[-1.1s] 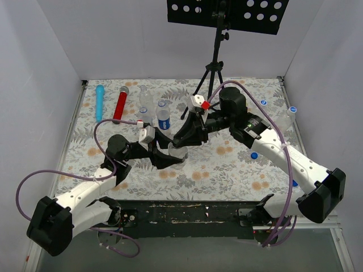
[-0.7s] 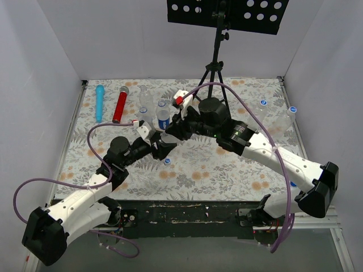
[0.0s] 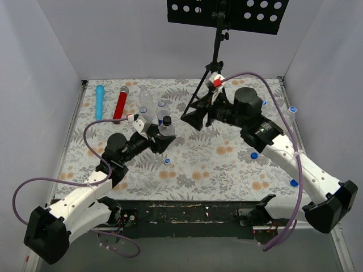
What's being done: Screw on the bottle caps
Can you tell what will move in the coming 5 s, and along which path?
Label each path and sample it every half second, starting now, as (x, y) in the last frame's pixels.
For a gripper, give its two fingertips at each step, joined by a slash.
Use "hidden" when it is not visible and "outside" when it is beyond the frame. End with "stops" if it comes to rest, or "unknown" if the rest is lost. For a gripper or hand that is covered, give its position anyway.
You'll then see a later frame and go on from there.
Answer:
clear bottle with black cap: (166, 130) (178, 150) (179, 156) (175, 149) (169, 136) (172, 139) (179, 151) (179, 157) (178, 157) (177, 154) (174, 140)
robot's left gripper: (167, 128)/(175, 136) (183, 146)/(183, 158) (183, 151)/(182, 163) (181, 145)/(182, 157) (168, 134)/(178, 142) (168, 129)/(176, 136) (183, 148)/(183, 159) (183, 153)/(181, 164) (183, 154)/(181, 165) (180, 149)/(181, 160) (170, 136)/(177, 145)
robot's right gripper: (181, 117)/(189, 106) (185, 140)/(182, 123) (179, 151)/(174, 139) (172, 144)/(171, 139) (170, 129)/(174, 126) (182, 121)/(191, 108) (185, 141)/(181, 125) (183, 150)/(176, 136) (177, 149)/(173, 143) (174, 145)/(173, 139) (179, 128)/(182, 125)

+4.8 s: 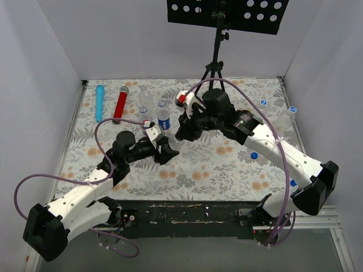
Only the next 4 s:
clear bottle with black cap: (175, 144) (173, 136) (173, 137) (173, 139) (192, 136) (211, 134) (216, 133) stops
robot's left gripper: (173, 141)/(179, 151) (170, 132)/(177, 142) (173, 131)/(179, 141) (171, 129)/(181, 145) (138, 113)/(157, 116) (111, 110)/(132, 106) (110, 111)/(131, 107) (99, 112)/(120, 106) (65, 130)/(86, 124)
robot's right gripper: (176, 135)/(179, 130) (179, 126)/(189, 115) (175, 129)/(184, 120) (178, 128)/(181, 125) (210, 118)/(215, 116) (213, 127)/(219, 125) (211, 128)/(223, 124) (227, 115)/(247, 112) (264, 122)/(287, 124)

